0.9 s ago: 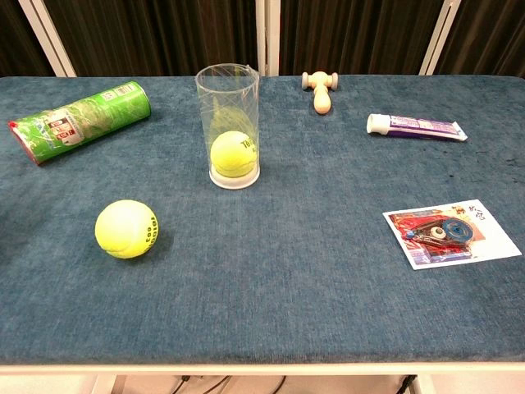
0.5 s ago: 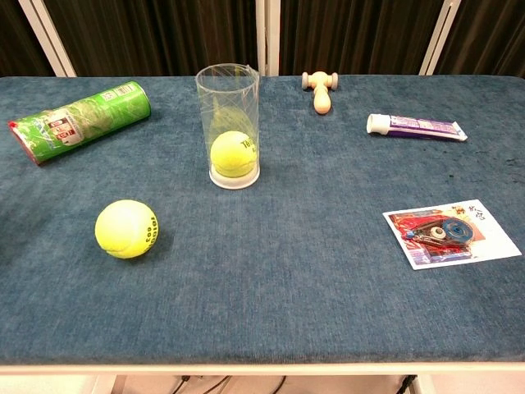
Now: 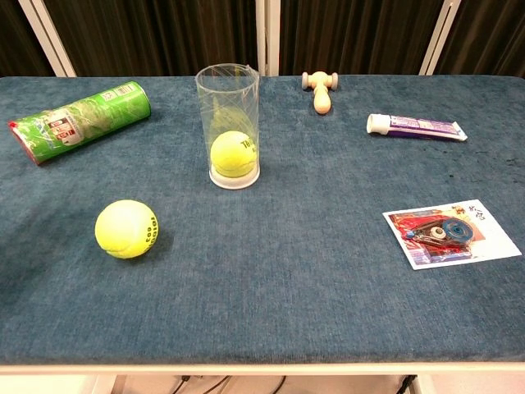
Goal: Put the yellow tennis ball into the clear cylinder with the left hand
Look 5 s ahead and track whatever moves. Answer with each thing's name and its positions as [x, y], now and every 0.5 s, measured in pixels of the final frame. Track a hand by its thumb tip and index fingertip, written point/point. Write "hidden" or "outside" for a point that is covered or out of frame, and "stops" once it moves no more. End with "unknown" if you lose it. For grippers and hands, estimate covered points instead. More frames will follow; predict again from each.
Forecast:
yellow tennis ball: [126, 229] [126, 229] [126, 229] [122, 234] [93, 180] [158, 67] [200, 34] [208, 55] [218, 94] [228, 114] [231, 115]
five-fingered robot hand: outside [73, 282]/[144, 169] [112, 272]/[173, 193] [126, 264]/[154, 222] [101, 212]/[126, 166] [169, 95]/[186, 50] [212, 60]/[223, 19] [217, 72]/[237, 26] [197, 57]/[223, 9] outside outside

